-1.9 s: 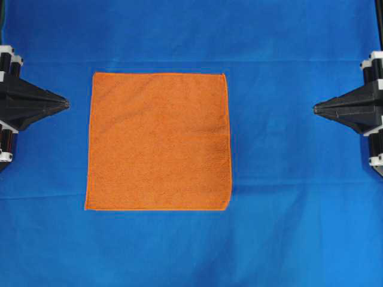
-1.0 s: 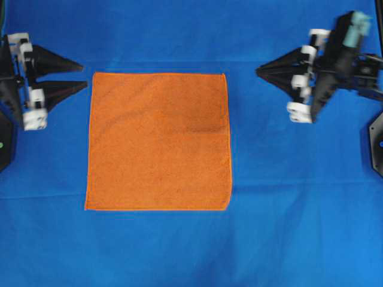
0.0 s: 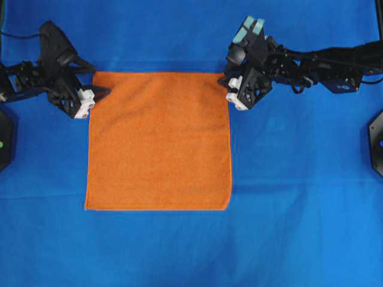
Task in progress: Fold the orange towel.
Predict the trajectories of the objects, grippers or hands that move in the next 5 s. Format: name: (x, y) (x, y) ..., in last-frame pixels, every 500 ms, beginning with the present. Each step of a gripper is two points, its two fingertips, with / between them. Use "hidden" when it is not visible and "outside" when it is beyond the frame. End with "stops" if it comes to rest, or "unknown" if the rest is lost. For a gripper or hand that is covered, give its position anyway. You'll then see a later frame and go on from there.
orange towel: (159, 142) (159, 140) (160, 138) (160, 144) (160, 160) (160, 172) stops
robot's left gripper: (96, 69)/(111, 93) (103, 79)/(105, 81) (100, 70)/(101, 72) (101, 88)/(102, 90) (99, 143)/(99, 145) (97, 187)/(97, 190) (96, 196)/(96, 199) (98, 180)/(92, 215) (102, 141)/(102, 173) (95, 135)/(96, 166) (94, 138)/(96, 151)
robot's right gripper: (216, 87)/(229, 64) (218, 80)/(222, 71) (220, 74)/(225, 65) (221, 86)/(225, 76) (226, 152)/(228, 141) (231, 187)/(232, 176) (230, 198)/(230, 186) (226, 210)/(228, 175) (220, 158)/(227, 126) (219, 153)/(228, 122) (220, 150)/(226, 129)

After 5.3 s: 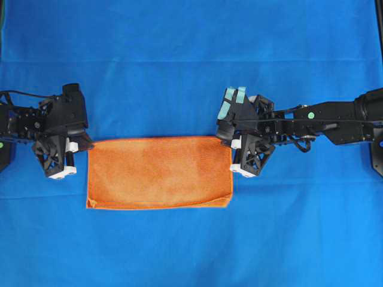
orange towel: (160, 173) (162, 168) (164, 147) (166, 135) (190, 114) (204, 101) (220, 101) (254, 108) (229, 120) (213, 122) (209, 121)
robot's left gripper: (91, 144)/(92, 146) (94, 135)/(95, 138) (85, 126)/(85, 129) (86, 125)/(86, 129) (132, 157)/(131, 161) (185, 177)/(184, 181) (218, 182)/(217, 186) (262, 190)/(261, 194) (206, 187)/(205, 190) (190, 183)/(187, 197) (191, 172)/(185, 206)
robot's right gripper: (222, 150)/(225, 139) (224, 145)/(227, 134) (234, 135)/(236, 123) (236, 129)/(238, 116) (232, 65)/(237, 53) (211, 27)/(216, 16) (227, 28)/(233, 17) (258, 35)/(264, 24) (210, 45)/(215, 34) (200, 50)/(206, 37) (194, 64)/(205, 30)

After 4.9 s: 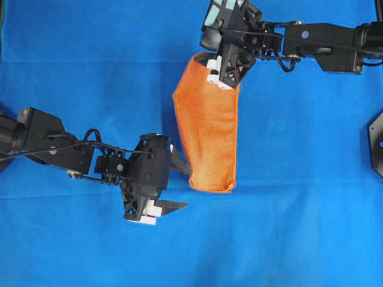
orange towel: (209, 121) (206, 121) (204, 121) (202, 121) (202, 121) (202, 121) (202, 121) (202, 120) (203, 116) (203, 122) (203, 139)
robot's left gripper: (192, 172)/(186, 206) (165, 163)/(158, 199) (131, 141)/(124, 178) (117, 120)/(113, 157) (124, 98)/(125, 134) (162, 46)/(173, 74) (172, 42)/(184, 66) (182, 60)/(183, 62) (180, 57)/(181, 60) (179, 61)/(180, 64) (171, 127)/(171, 130)
robot's right gripper: (192, 64)/(204, 30) (208, 64)/(220, 27) (261, 102)/(269, 62) (277, 128)/(281, 88) (270, 115)/(277, 77) (231, 70)/(246, 41) (225, 75)/(239, 49) (227, 71)/(232, 62) (226, 65)/(231, 55) (224, 67)/(229, 57) (227, 123)/(229, 111)

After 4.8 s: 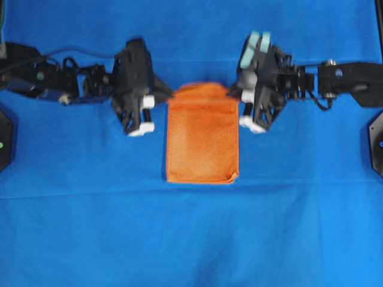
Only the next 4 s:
orange towel: (203, 134) (203, 147) stops
robot's left gripper: (174, 97)/(174, 100) (168, 162)/(167, 165) (171, 163)/(170, 166) (172, 156)/(168, 178) (143, 149)/(138, 174) (80, 132)/(74, 159) (59, 132)/(53, 158) (60, 130)/(54, 156) unknown
robot's right gripper: (225, 101)/(228, 90) (228, 153)/(230, 141) (227, 161)/(229, 149) (222, 179)/(226, 147) (240, 173)/(242, 135) (303, 161)/(299, 120) (321, 153)/(318, 115) (320, 153)/(317, 116) unknown

